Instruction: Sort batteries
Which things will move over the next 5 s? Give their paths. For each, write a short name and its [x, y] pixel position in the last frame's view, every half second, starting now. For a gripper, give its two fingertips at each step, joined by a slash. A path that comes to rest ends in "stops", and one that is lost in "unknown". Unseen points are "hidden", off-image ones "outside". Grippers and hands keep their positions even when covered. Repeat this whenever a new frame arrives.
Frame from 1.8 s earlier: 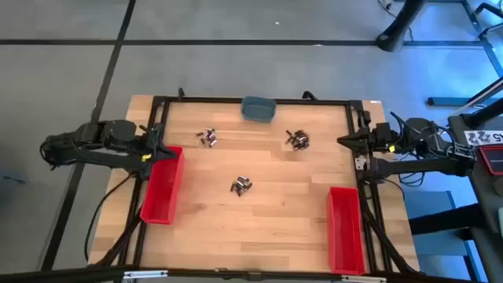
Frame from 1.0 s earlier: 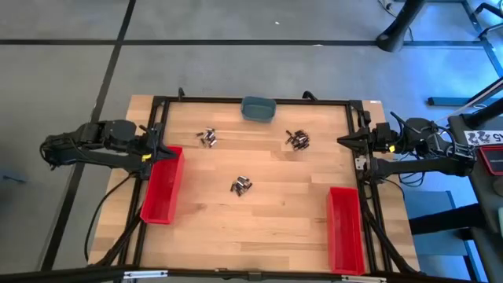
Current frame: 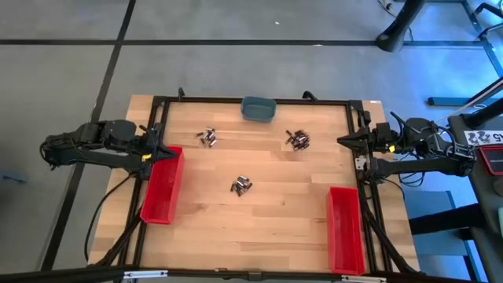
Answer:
robot's left gripper: [179, 157]/[179, 157] [187, 134]/[187, 134] [216, 108]/[216, 108] [245, 125]/[245, 125] [234, 134]/[234, 134] [211, 146]/[217, 148] [210, 142]/[218, 145] [211, 142]/[217, 144] [212, 144]/[213, 145] [222, 137]/[223, 137] [177, 173]/[177, 173]
robot's right gripper: [336, 141]/[336, 140] [336, 141]/[336, 140] [336, 142]/[336, 140] [334, 132]/[334, 131] [300, 128]/[300, 127] [299, 128]/[299, 127] [303, 120]/[303, 119] [303, 120]/[303, 119] [303, 120]/[303, 119] [303, 118]/[303, 117] [308, 106]/[309, 105]

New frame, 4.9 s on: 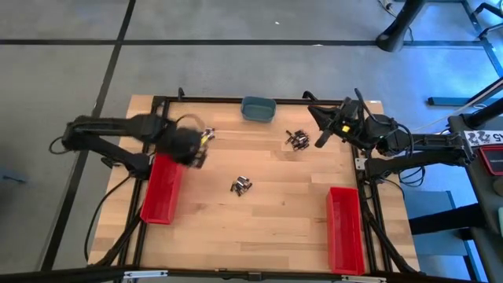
black and copper battery: [233, 187] [233, 187] [233, 187] [233, 187] [233, 187] [233, 187] [233, 187] [231, 187] [229, 186] [226, 184] [223, 183]
robot's left gripper: [188, 165]/[188, 165] [164, 179]/[164, 180] [168, 183]/[169, 184] [167, 180]/[169, 187] [186, 161]/[192, 166] [243, 155]/[243, 163] [249, 170]/[247, 178] [248, 170]/[245, 177] [245, 168]/[245, 169] [214, 161]/[214, 162] [169, 173]/[169, 174]

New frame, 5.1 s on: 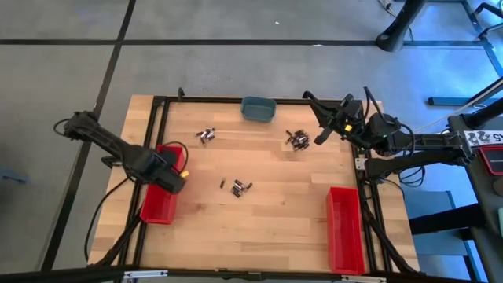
black and copper battery: [240, 183] [240, 183] [240, 183] [240, 183] hidden hidden hidden hidden hidden hidden [246, 173]
robot's left gripper: [167, 175]/[167, 175] [164, 180]/[164, 181] [168, 182]/[168, 184] [166, 180]/[167, 187] [225, 165]/[225, 170] [242, 181]/[241, 185] [239, 187]/[239, 189] [239, 185]/[239, 186] [239, 182]/[238, 185] [238, 183]/[238, 186] [237, 163]/[237, 164]

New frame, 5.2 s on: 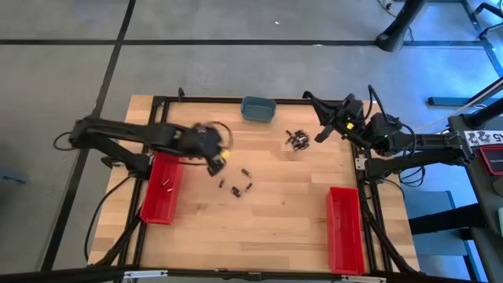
black and copper battery: [246, 173] [245, 176] [243, 178] [240, 182] [237, 185] stops
robot's left gripper: [220, 149]/[220, 149] [174, 167]/[175, 168] [166, 184]/[166, 185] [167, 194]/[167, 195] [165, 191]/[166, 198] [161, 191]/[165, 197] [210, 152]/[213, 155] [229, 140]/[231, 142] [208, 126]/[213, 130] stops
robot's right gripper: [312, 98]/[312, 98] [313, 97]/[314, 96] [313, 97]/[314, 96] [313, 96]/[314, 96] [313, 96]/[314, 96] [313, 97]/[314, 96] [311, 100]/[312, 99] [315, 111]/[315, 110] [315, 113]/[315, 112] [312, 110]/[312, 110] [313, 108]/[313, 108]

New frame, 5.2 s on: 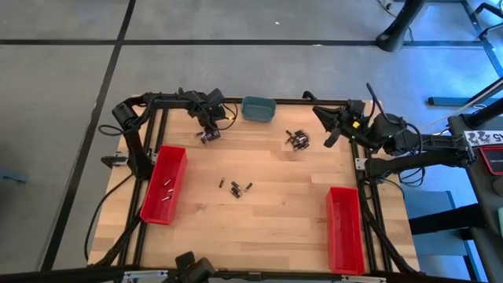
robot's left gripper: [212, 128]/[213, 131] [219, 119]/[219, 119] [208, 144]/[208, 144] [172, 173]/[172, 174] [171, 181]/[171, 182] [170, 184]/[171, 186] [168, 185]/[169, 191] [186, 165]/[189, 170] [213, 128]/[216, 130] [201, 129]/[207, 133] [205, 128]/[209, 131]
robot's right gripper: [313, 107]/[314, 107] [313, 108]/[313, 107] [300, 111]/[301, 110] [291, 109]/[292, 108] [291, 109]/[292, 108] [293, 107]/[294, 106] [294, 107]/[295, 106] [294, 107]/[295, 106] [291, 111]/[292, 110] stops

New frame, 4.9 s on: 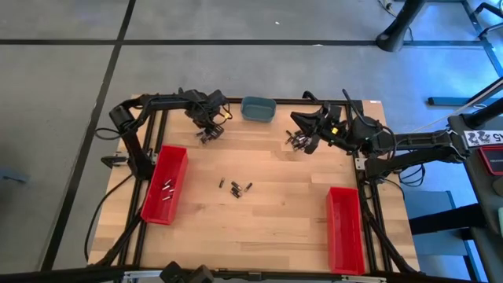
black and copper battery: [290, 134] [290, 134] [290, 134] [290, 134] [290, 134] [290, 134] [290, 134] hidden hidden hidden [237, 149]
robot's left gripper: [205, 127]/[209, 131] [204, 129]/[207, 132] [204, 131]/[207, 134] [207, 125]/[208, 125] [211, 131]/[211, 131] [202, 149]/[202, 149] [211, 152]/[211, 152] [211, 156]/[211, 156] [201, 162]/[201, 162] [201, 161]/[201, 161] [219, 153]/[220, 156]
robot's right gripper: [291, 114]/[291, 113] [291, 114]/[291, 113] [291, 114]/[291, 113] [291, 114]/[291, 114] [291, 113]/[292, 112] [290, 125]/[291, 124] [292, 160]/[296, 157] [284, 153]/[291, 149] [287, 154]/[294, 151] [288, 154]/[289, 154] [248, 159]/[248, 158]

